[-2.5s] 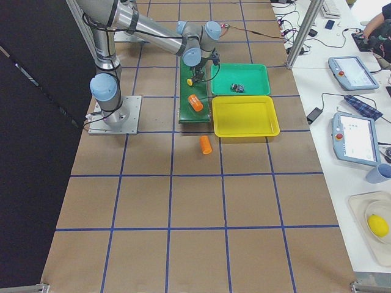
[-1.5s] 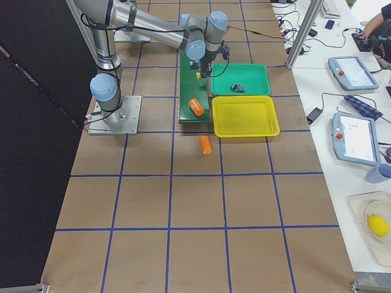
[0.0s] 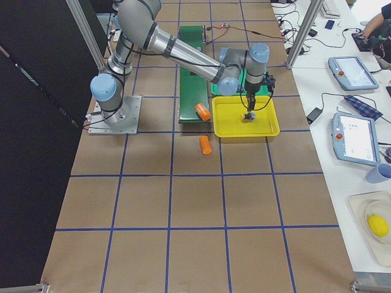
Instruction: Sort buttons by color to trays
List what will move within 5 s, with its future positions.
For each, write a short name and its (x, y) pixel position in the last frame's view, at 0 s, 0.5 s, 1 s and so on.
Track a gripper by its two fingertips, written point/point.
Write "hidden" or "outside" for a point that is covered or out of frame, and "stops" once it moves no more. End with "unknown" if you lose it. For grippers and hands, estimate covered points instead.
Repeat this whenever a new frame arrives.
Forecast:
green push button: (194, 71) (195, 73) (195, 74) (196, 75) (197, 77) (202, 78) (218, 78) (234, 79) stops
orange cylinder with white print: (203, 112) (204, 119) (204, 125) (204, 131) stops
robot's right gripper: (248, 99)/(249, 111) (232, 80)/(233, 93) (213, 70)/(211, 83) (206, 66)/(204, 78) (201, 72)/(199, 82) (204, 74)/(203, 78) (228, 69)/(227, 73) (239, 69)/(239, 76) (236, 60)/(234, 72) (220, 58)/(218, 69) (214, 59)/(211, 70)

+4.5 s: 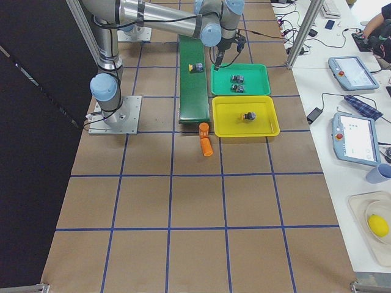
yellow push button: (195, 68) (196, 70) (196, 72) (196, 74) (198, 75) (200, 76) (218, 87) (236, 99) (244, 104) stops
robot's right gripper: (220, 59)/(216, 70) (214, 59)/(211, 70) (203, 62)/(200, 72) (198, 65)/(195, 75) (198, 71)/(195, 80) (202, 73)/(201, 77) (231, 79)/(230, 83) (245, 92)/(244, 98) (236, 75)/(235, 86) (212, 49)/(211, 61) (202, 46)/(200, 56)

